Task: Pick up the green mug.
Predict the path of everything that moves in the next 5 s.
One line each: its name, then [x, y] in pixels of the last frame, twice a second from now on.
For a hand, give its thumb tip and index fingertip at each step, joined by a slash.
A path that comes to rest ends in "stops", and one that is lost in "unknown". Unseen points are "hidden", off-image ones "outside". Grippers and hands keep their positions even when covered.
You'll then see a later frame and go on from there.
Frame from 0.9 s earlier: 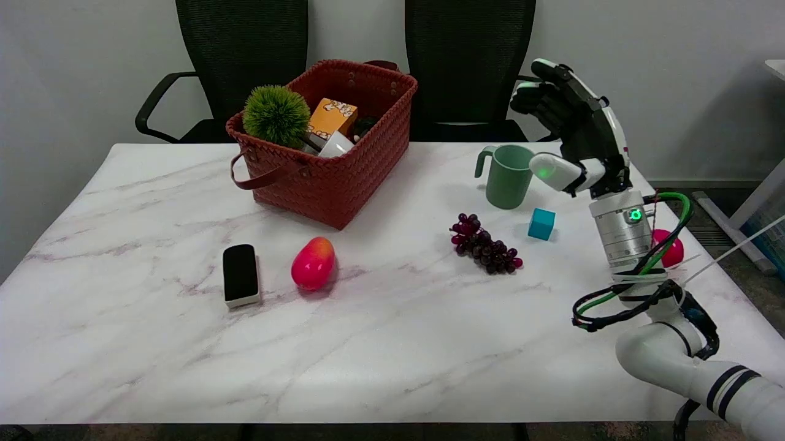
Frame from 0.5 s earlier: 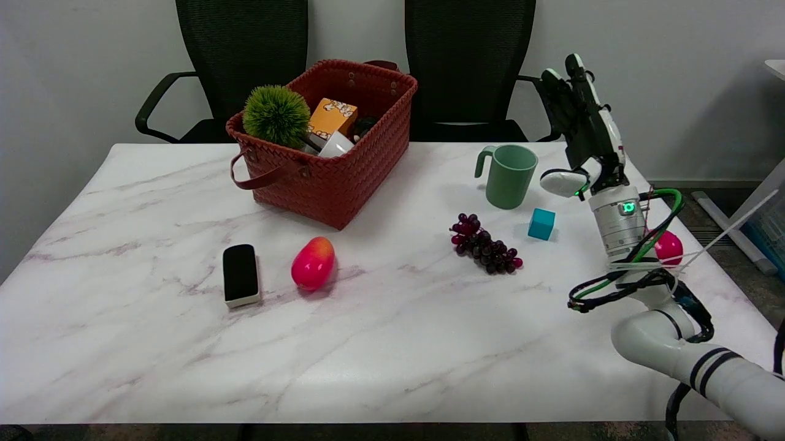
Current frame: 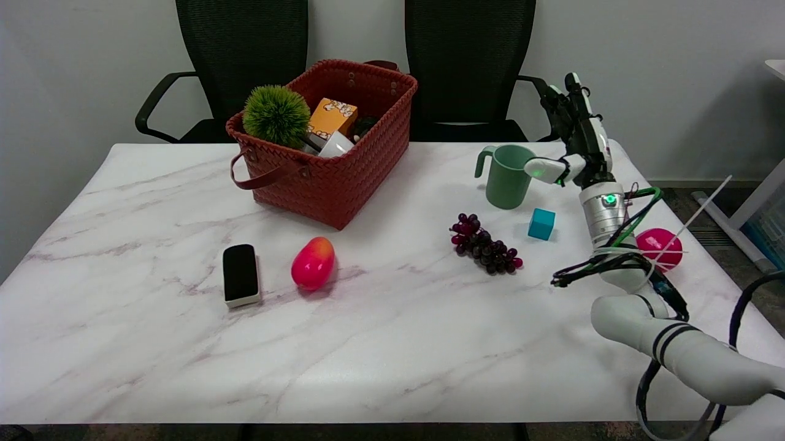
five-fingered robot hand: [527, 168]/[568, 77] [510, 159]/[562, 92] [512, 165]/[564, 108] [508, 174]/[559, 122] [500, 184]/[551, 130] [494, 186]/[545, 134] [495, 183]/[542, 135] [498, 181]/[536, 142] [498, 182]/[525, 148] [495, 181]/[519, 149] [494, 173]/[517, 146]

